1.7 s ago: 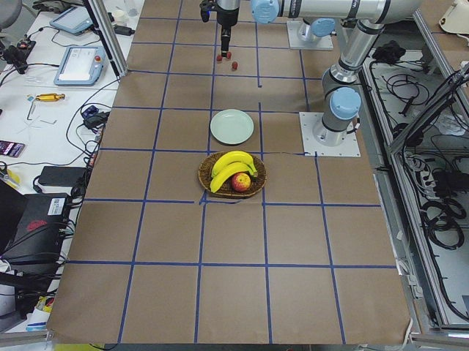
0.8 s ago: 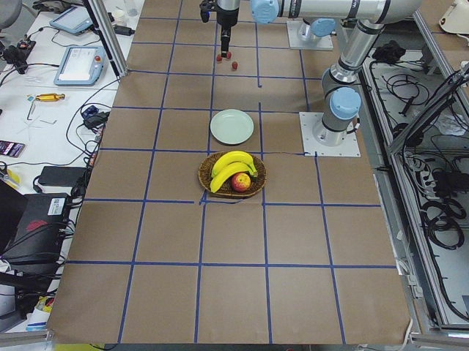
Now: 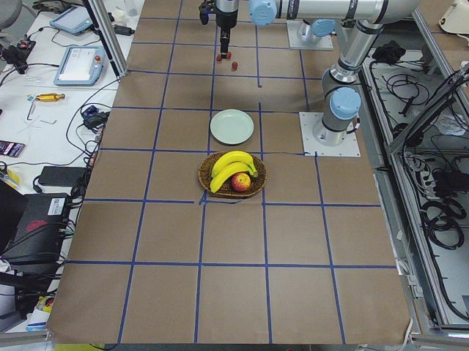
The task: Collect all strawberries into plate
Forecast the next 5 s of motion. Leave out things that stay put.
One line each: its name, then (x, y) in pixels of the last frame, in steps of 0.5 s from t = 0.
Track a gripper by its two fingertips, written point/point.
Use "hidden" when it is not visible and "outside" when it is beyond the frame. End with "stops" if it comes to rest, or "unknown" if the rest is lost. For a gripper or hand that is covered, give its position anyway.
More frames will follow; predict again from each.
red strawberry: (219, 58) (219, 58) (219, 58) hidden hidden hidden hidden hidden hidden (224, 90) (224, 90)
robot's right gripper: (228, 23)/(226, 13) (226, 49)/(223, 41) (224, 61)/(220, 53) (222, 63)/(217, 55) (220, 63)/(217, 57) (215, 61)/(213, 57) (215, 70)/(214, 67) (222, 87)/(221, 84) (226, 85)/(225, 75) (228, 76)/(227, 65) (234, 70)/(231, 60)

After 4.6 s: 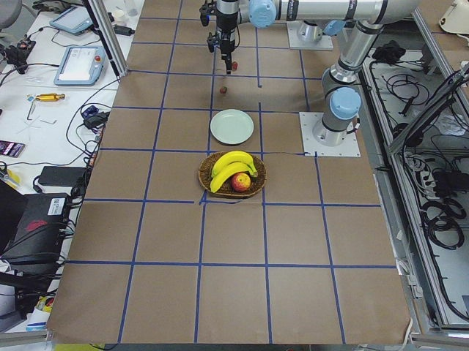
red strawberry: (234, 65) (234, 65) (234, 65) hidden hidden hidden (232, 81) stops
robot's right gripper: (228, 74)/(227, 63) (235, 71)/(232, 60) (235, 71)/(233, 64) (231, 69)/(230, 65) (227, 77)/(227, 74) (228, 86)/(228, 80) (225, 69)/(224, 60) (225, 60)/(223, 51) (228, 61)/(226, 52) (227, 60)/(226, 57) (219, 66)/(219, 63)

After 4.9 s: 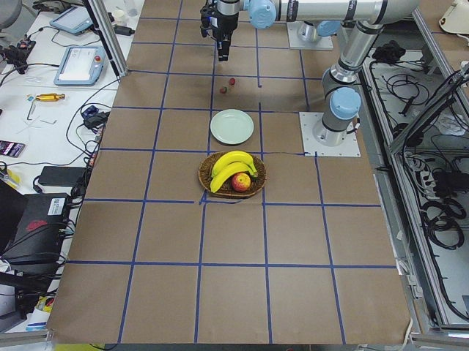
robot's left gripper: (225, 61)/(226, 47) (225, 61)/(226, 47) (225, 61)/(226, 47) (225, 61)/(226, 47) (225, 61)/(226, 47) (225, 61)/(226, 47) (225, 62)/(226, 47) (224, 64)/(224, 49) (217, 80)/(216, 67) (219, 92)/(219, 79) (222, 96)/(222, 86)
robot's right gripper: (220, 63)/(220, 60) (221, 78)/(221, 75) (220, 80)/(221, 74) (219, 65)/(219, 56) (221, 27)/(221, 19) outside outside outside stops

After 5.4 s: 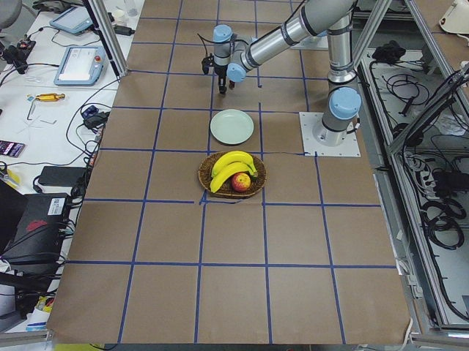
red strawberry: (224, 90) (227, 100) (230, 110) (237, 116) stops
red strawberry: (232, 81) hidden hidden hidden hidden hidden hidden hidden hidden hidden (230, 118)
robot's left gripper: (222, 94)/(222, 90) (223, 97)/(223, 93) (227, 115)/(229, 111) (231, 118)/(233, 110) (228, 92)/(230, 81) (231, 86)/(231, 75) (232, 88)/(232, 79) (229, 86)/(230, 82) (231, 106)/(232, 102) (232, 119)/(234, 114) (228, 104)/(231, 93)

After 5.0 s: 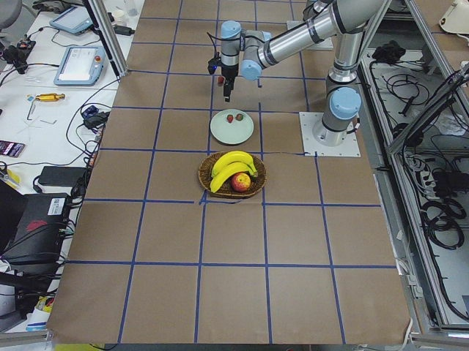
red strawberry: (221, 80) (221, 80) hidden hidden hidden (221, 86) hidden hidden (230, 135) stops
robot's left gripper: (228, 103)/(231, 92) (223, 85)/(223, 73) (218, 89)/(216, 77) (219, 87)/(219, 76) (218, 83)/(218, 79) (218, 91)/(218, 87) (225, 115)/(226, 111) (226, 121)/(229, 114) (222, 86)/(224, 74) (221, 54)/(222, 41) (217, 54)/(218, 40)

